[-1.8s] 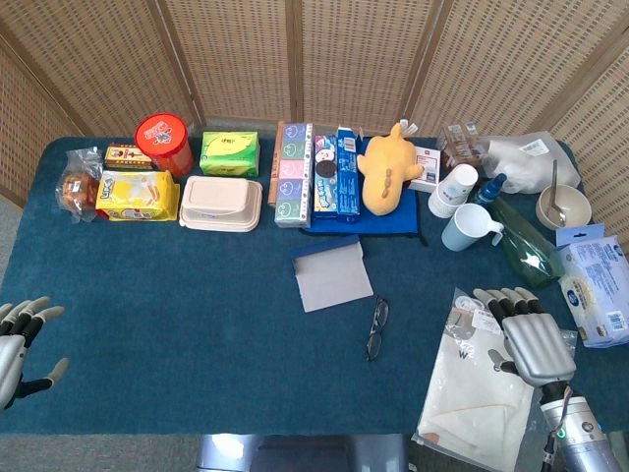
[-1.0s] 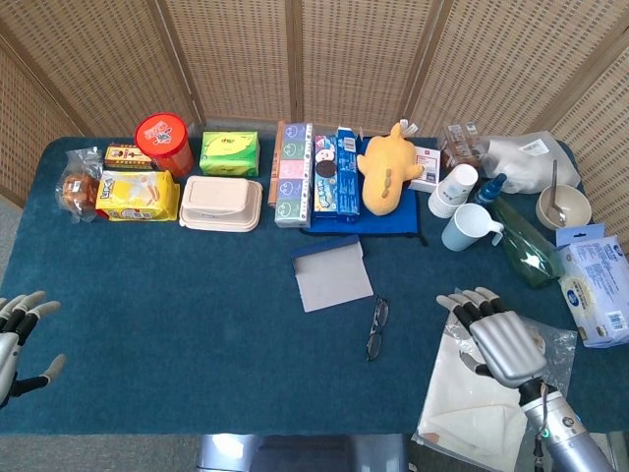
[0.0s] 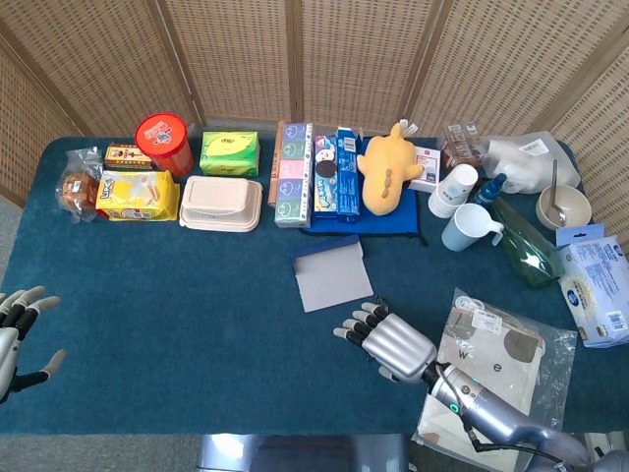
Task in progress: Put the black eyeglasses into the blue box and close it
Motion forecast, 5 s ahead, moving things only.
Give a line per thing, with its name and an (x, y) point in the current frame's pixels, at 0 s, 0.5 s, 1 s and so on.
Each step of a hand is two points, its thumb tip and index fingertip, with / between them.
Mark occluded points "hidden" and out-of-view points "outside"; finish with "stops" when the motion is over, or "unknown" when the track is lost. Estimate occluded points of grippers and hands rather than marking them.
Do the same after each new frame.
right robot hand: (380, 370)/(335, 331) (376, 358)/(342, 332) (375, 355)/(344, 334) (374, 351)/(348, 332) (372, 350)/(350, 333) (374, 351)/(357, 337) (373, 350)/(356, 335) (373, 348)/(358, 335) (374, 347)/(363, 337) (374, 346)/(365, 337) (372, 341)/(366, 333)

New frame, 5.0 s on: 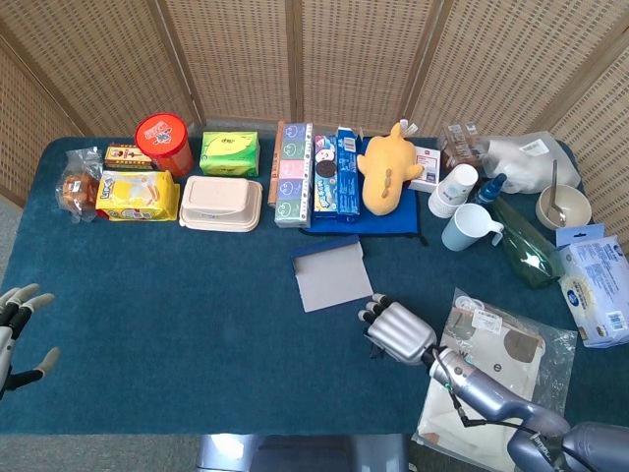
black eyeglasses: (377, 327) (366, 315) (350, 296) (340, 279) (340, 287) (353, 300) (353, 300) (353, 300) (351, 300) (342, 296) (337, 287)
left robot hand: (56, 349)/(52, 297) (61, 347)/(58, 294) (65, 345)/(62, 292) (59, 345)/(55, 293) (60, 347)/(55, 293) (57, 348)/(51, 294) (59, 348)/(53, 292) (55, 349)/(48, 292) (50, 352)/(42, 294) (43, 354)/(32, 296) (38, 356)/(27, 299)
right robot hand: (372, 341)/(366, 333) (367, 328)/(357, 313) (354, 311)/(341, 292) (343, 294)/(332, 274) (343, 287)/(333, 267) (344, 289)/(334, 265) (349, 298)/(328, 270) (349, 301)/(322, 271) (344, 302)/(303, 268) (334, 296)/(293, 256) (331, 284)/(295, 239)

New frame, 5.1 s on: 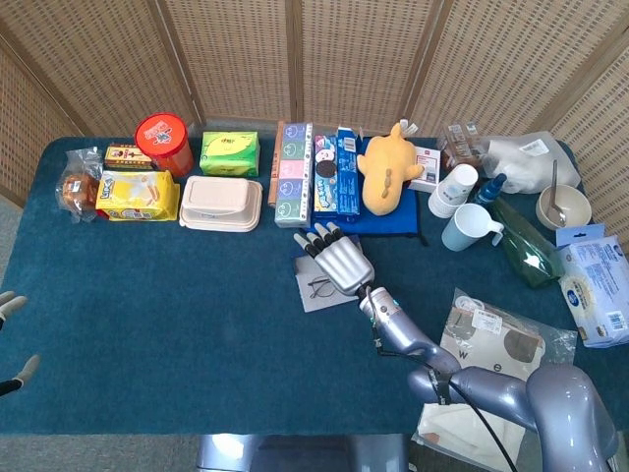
black eyeglasses: (336, 285) (336, 284) (335, 280) (331, 274) (330, 272) (330, 272) (331, 268) (331, 268) (331, 267) (331, 267) (338, 274)
right robot hand: (331, 281)/(296, 236) (336, 283)/(302, 241) (333, 280)/(299, 238) (329, 269)/(295, 225) (330, 267)/(295, 224) (329, 267)/(293, 225) (329, 264)/(296, 218) (329, 265)/(293, 218) (329, 280)/(290, 231) (328, 290)/(293, 240) (328, 297)/(306, 247)

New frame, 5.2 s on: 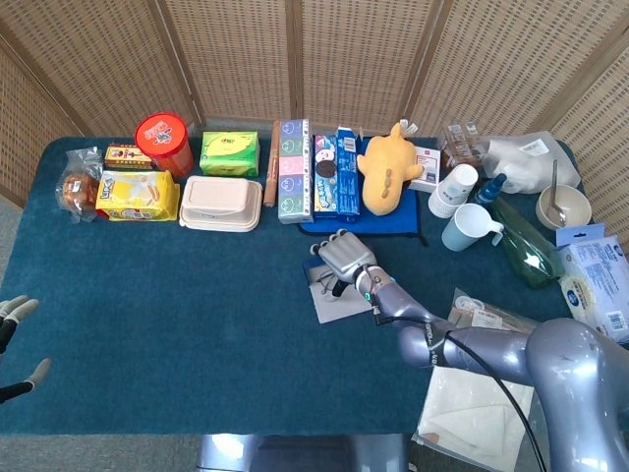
black eyeglasses: (342, 277) (354, 282) (355, 307) (356, 332) (358, 352) (356, 364) (361, 371) (366, 375) (367, 376) (366, 379) (360, 390)
blue box with grey lining: (343, 284) (352, 290) (353, 316) (354, 342) (356, 363) (356, 375) (360, 381) (365, 385) (366, 387) (364, 390) (357, 401)
left robot hand: (48, 361)/(36, 302) (54, 359)/(45, 301) (56, 361)/(46, 302) (59, 363)/(49, 303) (62, 366)/(52, 305) (61, 369)/(50, 308) (59, 369)/(49, 308) (63, 367)/(53, 306) (67, 367)/(57, 306) (68, 367)/(59, 306) (63, 371)/(53, 311)
right robot hand: (327, 300)/(313, 250) (347, 301)/(339, 252) (349, 326)/(340, 277) (351, 353)/(339, 302) (357, 375)/(343, 323) (347, 385)/(329, 334) (350, 395)/(332, 343) (365, 393)/(350, 341) (380, 391)/(367, 338) (386, 401)/(374, 348) (380, 414)/(366, 360)

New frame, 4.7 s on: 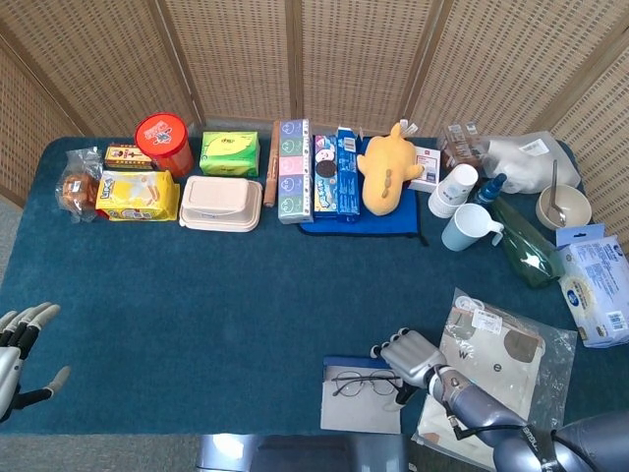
black eyeglasses: (366, 383) (356, 394) (356, 395) (356, 395) (356, 395) (356, 395) (356, 395) (355, 393) (354, 388) stops
blue box with grey lining: (362, 394) (354, 405) stops
left robot hand: (67, 369)/(58, 308) (61, 373)/(49, 313) (62, 371)/(50, 311) (64, 370)/(52, 309) (61, 370)/(49, 308) (57, 370)/(44, 307) (54, 370)/(40, 307) (51, 370)/(36, 308) (50, 371)/(34, 308) (52, 371)/(38, 308) (56, 369)/(42, 306)
right robot hand: (385, 407)/(374, 354) (376, 418)/(362, 364) (376, 413)/(354, 351) (371, 403)/(341, 338) (367, 396)/(327, 334) (363, 396)/(317, 340) (361, 399)/(313, 345) (357, 396)/(310, 342) (357, 386)/(312, 332) (364, 387)/(319, 333) (378, 402)/(334, 345)

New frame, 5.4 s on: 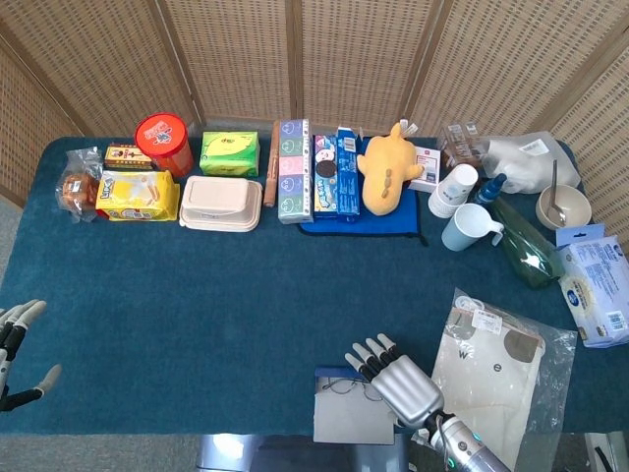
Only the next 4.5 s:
black eyeglasses: (356, 386) (356, 386) (356, 386) (356, 386) (356, 386) (355, 386) (354, 385) (351, 381) (348, 374) (347, 374)
blue box with grey lining: (354, 405) (354, 405) (354, 405) (354, 405) (354, 405) (353, 405) (352, 404) (350, 399) (348, 389) (346, 383)
left robot hand: (59, 368)/(45, 305) (56, 366)/(41, 303) (53, 362)/(38, 299) (46, 364)/(30, 301) (39, 367)/(20, 304) (35, 367)/(14, 304) (32, 368)/(10, 305) (29, 369)/(7, 306) (25, 369)/(2, 307) (22, 371)/(0, 309)
right robot hand: (391, 415)/(347, 356) (397, 431)/(357, 368) (399, 443)/(361, 377) (395, 455)/(366, 381) (392, 454)/(367, 381) (389, 450)/(363, 379) (385, 447)/(358, 377) (382, 440)/(353, 373) (379, 422)/(345, 365) (373, 409)/(342, 357)

